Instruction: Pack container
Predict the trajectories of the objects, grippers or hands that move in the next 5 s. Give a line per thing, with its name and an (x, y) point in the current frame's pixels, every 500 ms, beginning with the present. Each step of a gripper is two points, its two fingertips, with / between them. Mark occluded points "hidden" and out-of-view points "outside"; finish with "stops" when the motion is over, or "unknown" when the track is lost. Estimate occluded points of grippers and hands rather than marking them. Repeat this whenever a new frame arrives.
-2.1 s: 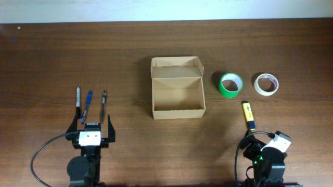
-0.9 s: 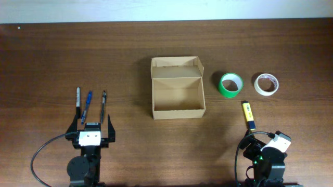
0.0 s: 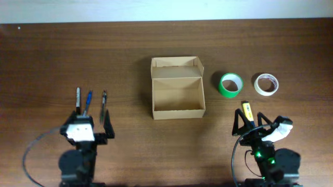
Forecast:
green tape roll: (231, 85) (231, 85) (231, 85) (231, 85) (231, 83) (230, 63) (180, 63) (167, 88) (167, 93) stops
left gripper: (74, 111)/(107, 110) (58, 70)/(95, 69) (68, 72)/(103, 71) (71, 74)/(105, 73) stops
right gripper: (238, 110)/(260, 113) (247, 72)/(265, 78) (239, 66)/(260, 73) (236, 77)/(255, 84) (237, 82)/(244, 84) (238, 62)/(244, 64) (189, 62)/(195, 64) (172, 81)/(176, 77) (171, 86)/(177, 83) (193, 72)/(204, 74) (283, 52)/(292, 57)

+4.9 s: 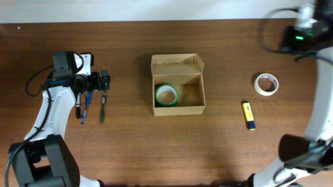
white masking tape roll: (266, 85) (266, 85) (266, 85) (266, 85) (260, 80) (217, 50) (166, 91) (168, 88) (167, 90) stops
right gripper: (284, 46)/(292, 50) (279, 79)/(289, 88) (275, 86)/(285, 96) (272, 88)/(278, 95) (266, 82)/(271, 86) (229, 53)/(234, 57) (170, 86)/(174, 82) (170, 83)/(174, 78) (168, 84)/(174, 81) (165, 81)/(177, 83) (274, 52)/(281, 63)

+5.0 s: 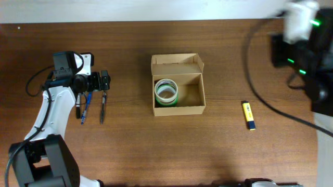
yellow highlighter with blue cap: (249, 115) (249, 115) (249, 115) (249, 115) (228, 85) (192, 63) (180, 90) hidden hidden hidden hidden
left gripper: (71, 74)/(105, 73) (71, 74)/(105, 73) (71, 74)/(105, 73) (71, 74)/(105, 73) (71, 74)/(105, 73) (71, 74)/(105, 73) (71, 74)/(105, 73) (71, 74)/(105, 73) (71, 74)/(105, 73) (70, 77)/(105, 76) (70, 82)/(104, 82)
right gripper: (274, 52)/(281, 63) (258, 94)/(274, 100) (251, 102)/(263, 104) (244, 110)/(252, 109) (225, 83)/(232, 80) (192, 68)/(196, 62) (180, 93)/(181, 86) (180, 93)/(182, 85) (180, 93)/(183, 84) (219, 83)/(225, 79) (284, 68)/(294, 72)

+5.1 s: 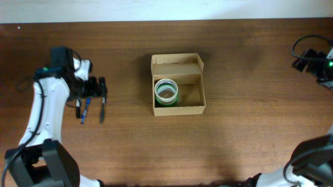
grey marker with black cap: (78, 103) (78, 103) (78, 103) (78, 103) (78, 103) (78, 98) (103, 52) (147, 48) hidden hidden hidden
blue pen: (86, 107) (86, 107) (86, 107) (86, 107) (91, 106) (95, 105) stops
left gripper: (70, 83)/(104, 83) (67, 84)/(96, 84) (67, 87)/(91, 87) (67, 90)/(85, 90) (72, 94)/(83, 94) (75, 90)/(80, 90) (97, 53)/(103, 55) (143, 51)/(146, 55) (174, 83)/(175, 88) (181, 92)/(182, 97) (181, 94)/(182, 99)
right gripper: (293, 65)/(303, 71) (290, 69)/(301, 73) (287, 72)/(300, 75) (285, 75)/(299, 77) stops

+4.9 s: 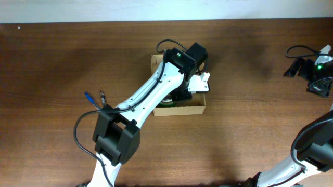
green tape roll: (166, 96) (166, 96) hidden (161, 96) (159, 97) stops
white masking tape roll: (166, 90) (166, 90) hidden hidden (158, 92) stops
blue pen: (95, 105) (95, 105) (95, 105) (95, 105) (95, 105) (95, 105) (95, 105) (95, 105) (95, 105) (93, 98) (95, 74)
open cardboard box: (178, 85) (178, 85) (178, 85) (173, 85) (170, 88) stops
left gripper: (182, 94)/(182, 99) (181, 97)/(181, 102) (181, 100)/(182, 105) (179, 99)/(181, 107) (109, 80)/(122, 85) (85, 97)/(99, 94) (87, 105)/(100, 97) (90, 106)/(102, 98) (92, 107)/(101, 101) (92, 99)/(96, 96) (93, 70)/(97, 70)

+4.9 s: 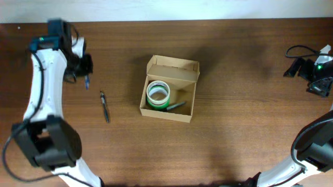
blue pen: (86, 72) (134, 80) (166, 95) hidden hidden hidden hidden hidden hidden hidden hidden
left gripper: (84, 69)/(88, 68) (128, 77)/(130, 79) (160, 94)/(160, 98) (162, 102)/(162, 109) (153, 82)/(156, 91) (101, 80)/(112, 81) (92, 89)/(104, 87) (96, 98)/(109, 97) (97, 104)/(108, 102) (99, 104)/(107, 103) (101, 104)/(106, 103)

